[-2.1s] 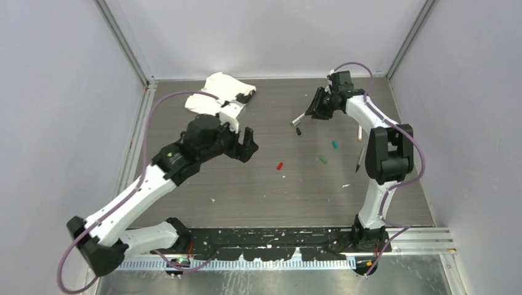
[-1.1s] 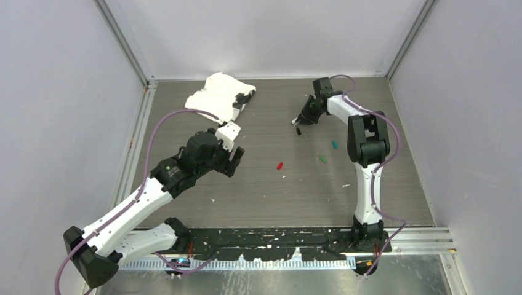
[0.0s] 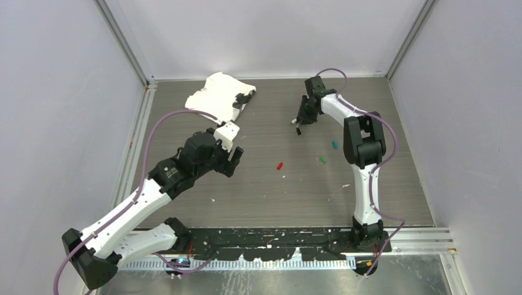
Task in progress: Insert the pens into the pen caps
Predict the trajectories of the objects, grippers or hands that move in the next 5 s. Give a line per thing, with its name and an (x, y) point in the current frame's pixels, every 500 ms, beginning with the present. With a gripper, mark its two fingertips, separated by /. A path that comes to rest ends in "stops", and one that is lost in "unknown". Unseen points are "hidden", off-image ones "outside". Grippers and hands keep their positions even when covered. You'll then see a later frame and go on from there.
grey pen cap: hidden hidden hidden hidden (313, 122) (299, 135) (294, 146) (293, 147) (292, 157) (296, 163) (296, 163)
robot's left gripper: (222, 148)/(239, 160) (221, 148)/(239, 160) (221, 148)/(238, 160) (221, 148)/(238, 161) (232, 150)/(249, 164) (258, 159)/(269, 163) (269, 153)/(276, 155) (278, 156)/(285, 160) (260, 151)/(269, 154) (243, 153)/(257, 158) (237, 140)/(253, 153)
robot's right gripper: (298, 123)/(302, 124) (300, 124)/(302, 124) (302, 125)/(304, 125) (308, 126)/(310, 127) (312, 119)/(313, 120) (299, 134)/(300, 133) (295, 148)/(296, 146) (293, 148)/(294, 147) (288, 158)/(289, 157) (293, 164)/(295, 163) (294, 163)/(303, 157)

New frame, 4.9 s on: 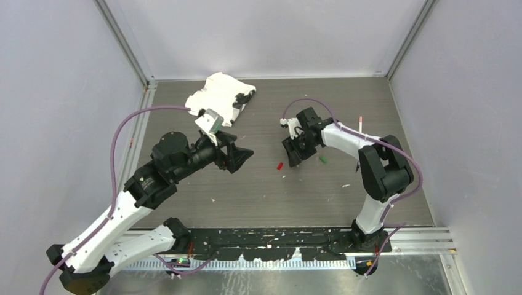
thin grey pen: (360, 160) (360, 160) (360, 160) (360, 160) (360, 157) (348, 136) (329, 120) (316, 130) (310, 135) (301, 139) (279, 149)
robot's left gripper: (238, 138)/(254, 150) (228, 155)/(244, 170) (226, 155)/(242, 170) (226, 155)/(242, 170) (225, 155)/(241, 170) (227, 155)/(244, 171) (265, 158)/(276, 163) (296, 143)/(302, 146) (309, 136)/(313, 137) (313, 140)/(314, 140) (282, 155)/(282, 155)
robot's right gripper: (292, 165)/(301, 159) (345, 131)/(359, 129) (358, 149)/(369, 152) (360, 155)/(365, 157) (362, 155)/(365, 156) (357, 132)/(358, 133) (324, 113)/(324, 113) (312, 124)/(313, 124) (310, 125)/(310, 125) (309, 126)/(310, 126) (312, 149)/(318, 135)

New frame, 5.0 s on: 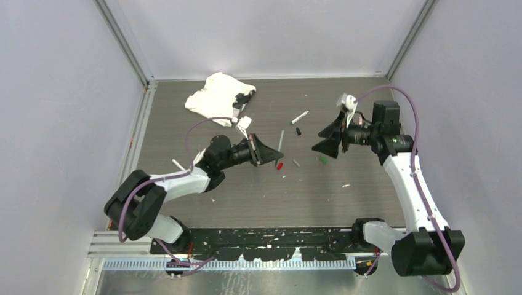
thin grey pen: (279, 149) (287, 167) (295, 183) (299, 185) (300, 187) (294, 163) (294, 155) (296, 152) (298, 149) (298, 148) (304, 140)
robot's left gripper: (282, 155)/(283, 155) (279, 178)/(280, 178) (293, 189)/(294, 189) (298, 191)/(299, 191) (296, 187)/(299, 188) (271, 164)/(277, 176) (283, 145)/(290, 154) (293, 142)/(293, 143) (294, 142)/(295, 143) (292, 140)/(293, 140) (291, 138)/(293, 141)
robot's right gripper: (312, 147)/(318, 135) (314, 187)/(308, 167) (309, 189)/(303, 173) (305, 188)/(301, 182) (304, 187)/(303, 185) (298, 174)/(298, 172) (293, 163)/(293, 162) (291, 163)/(292, 159) (289, 158)/(289, 156) (288, 159)/(289, 156) (289, 162)/(289, 160)

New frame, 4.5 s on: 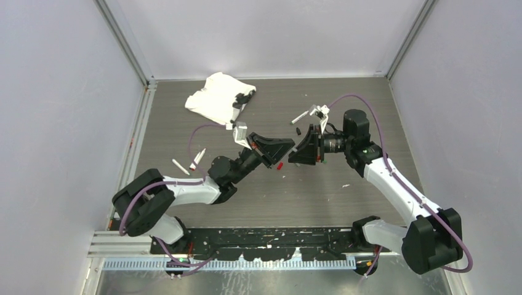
thin grey pen: (298, 148) (303, 141) (309, 133) (318, 129) (328, 126) stops
robot's left gripper: (292, 140)/(293, 141) (291, 139)/(293, 141) (265, 143)/(275, 148) (272, 154)/(279, 152) (288, 159)/(299, 155) (290, 162)/(298, 159) (292, 163)/(299, 160) (292, 164)/(298, 162) (292, 164)/(297, 163) (293, 164)/(295, 164) (290, 164)/(293, 164)
robot's right gripper: (288, 159)/(289, 156) (289, 162)/(289, 160) (303, 146)/(303, 145) (317, 140)/(319, 139) (324, 137)/(325, 136) stops

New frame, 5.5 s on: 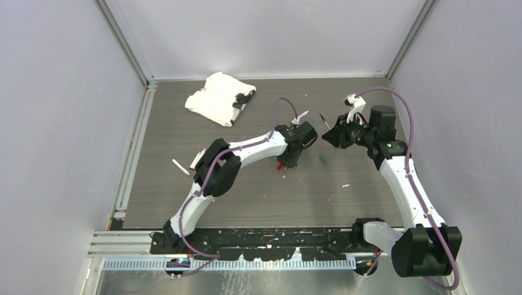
thin grey pen: (328, 125) (328, 125) (327, 125) (320, 131) (309, 139) (300, 139) (296, 138) (295, 135) stops
grey pen cap: (285, 167) (285, 166) (284, 167) hidden (256, 150) (265, 129) (273, 117) (278, 117) stops
robot's left gripper: (284, 164)/(289, 166) (285, 165)/(288, 166) (285, 165)/(286, 165) (279, 151)/(280, 151) (255, 152)/(256, 152) (271, 126)/(271, 126) (275, 118)/(276, 118) (278, 116)/(279, 116) stops
robot's right gripper: (324, 136)/(325, 136) (323, 136)/(325, 135) (323, 136)/(325, 135) (317, 141)/(318, 140) (304, 151)/(304, 150) (293, 153)/(293, 152) (292, 149)/(292, 148) stops

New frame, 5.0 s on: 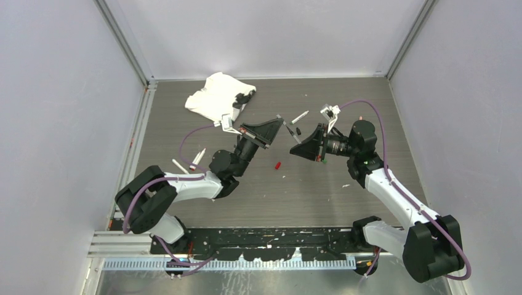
grey pen cap: (281, 118) (281, 118) (283, 120) (285, 122) (288, 125) stops
robot's left gripper: (281, 118)/(281, 118) (281, 118)/(281, 118) (282, 119)/(283, 119) (285, 122)/(286, 122) (289, 125)/(290, 125) (291, 126)/(291, 126) (290, 129)/(294, 130) (270, 126)/(278, 124) (274, 122)/(283, 120) (285, 121)/(291, 119) (291, 122)/(292, 122)

